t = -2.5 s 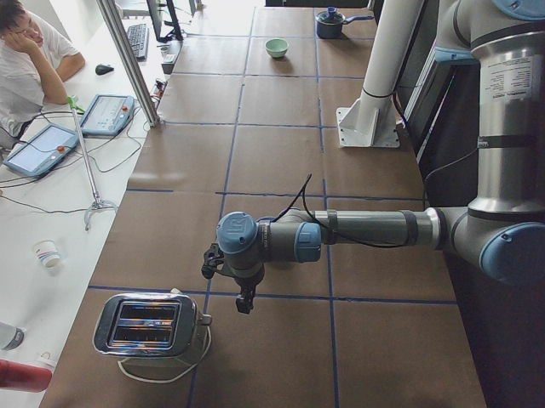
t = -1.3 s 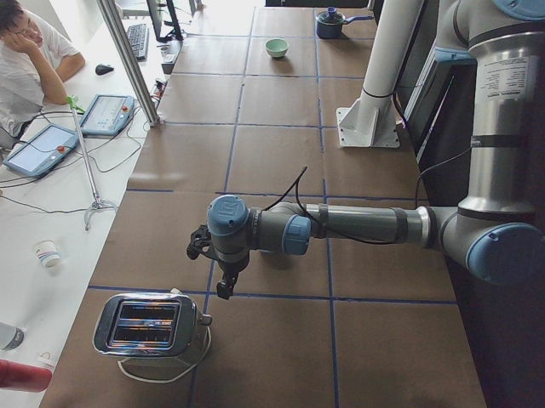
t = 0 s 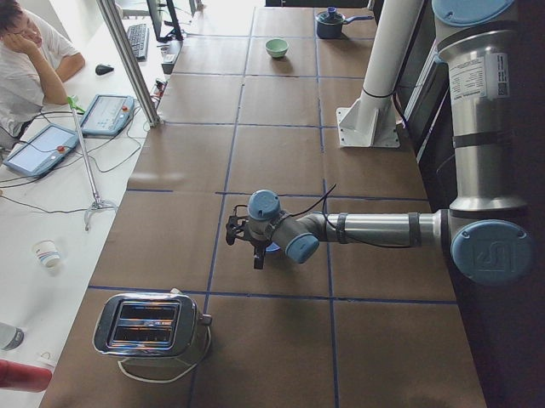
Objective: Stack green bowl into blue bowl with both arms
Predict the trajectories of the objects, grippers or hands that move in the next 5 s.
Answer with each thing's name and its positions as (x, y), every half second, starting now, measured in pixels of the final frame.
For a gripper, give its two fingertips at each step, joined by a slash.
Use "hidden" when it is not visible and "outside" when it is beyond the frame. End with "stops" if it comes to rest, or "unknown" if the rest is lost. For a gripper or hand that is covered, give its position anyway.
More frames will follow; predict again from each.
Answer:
blue bowl: (267, 240) (267, 240) (263, 225) (248, 181) (242, 149) (249, 138) (257, 126) (262, 118) stops
left gripper: (258, 269)/(259, 263) (263, 263)/(263, 257) (262, 244)/(262, 238) (250, 198)/(250, 194) (246, 164)/(245, 161) (254, 151)/(253, 148) (262, 139)/(260, 135) (262, 140)/(260, 136) (247, 170)/(243, 166) (238, 217)/(236, 213) (233, 273)/(234, 268)

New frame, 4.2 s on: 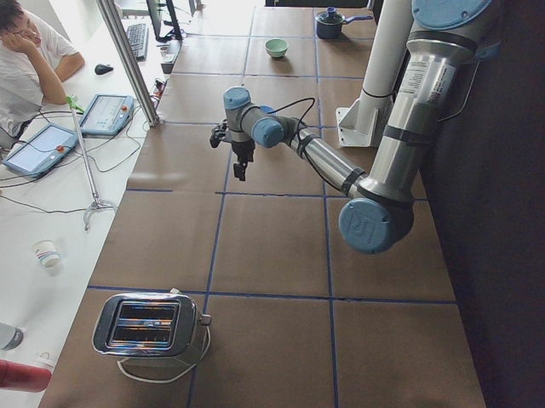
green bowl: (277, 48) (277, 48) (277, 48) (277, 48) (277, 49) (275, 51) (263, 57) (261, 80) (260, 105) (261, 111) (262, 115)
left gripper: (242, 181)/(238, 177) (237, 237)/(236, 232) (232, 292)/(234, 287) (229, 319)/(232, 314) (229, 318)/(232, 313) (229, 318)/(233, 313) (230, 317)/(233, 312) stops
right gripper: outside outside outside (274, 39)/(276, 37) (278, 46)/(280, 44) (276, 48)/(277, 46) (265, 54)/(267, 52) (265, 77)/(266, 74) (266, 101)/(267, 99) stops

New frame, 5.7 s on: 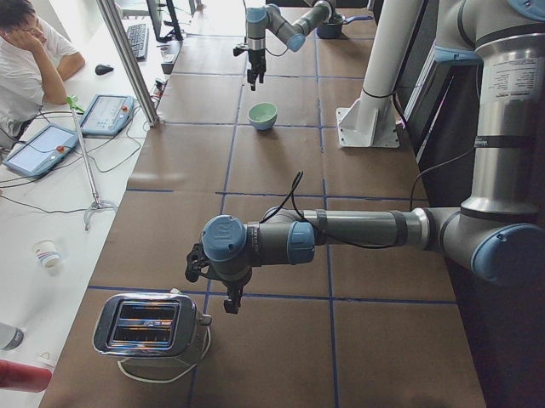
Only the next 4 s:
left gripper: (231, 314)/(233, 308) (232, 314)/(235, 308) (233, 314)/(237, 309) (237, 318)/(241, 312) (243, 324)/(247, 319) stops
right gripper: (253, 91)/(261, 83) (261, 60)/(267, 54) (269, 28)/(272, 25) (275, 13)/(275, 10) stops

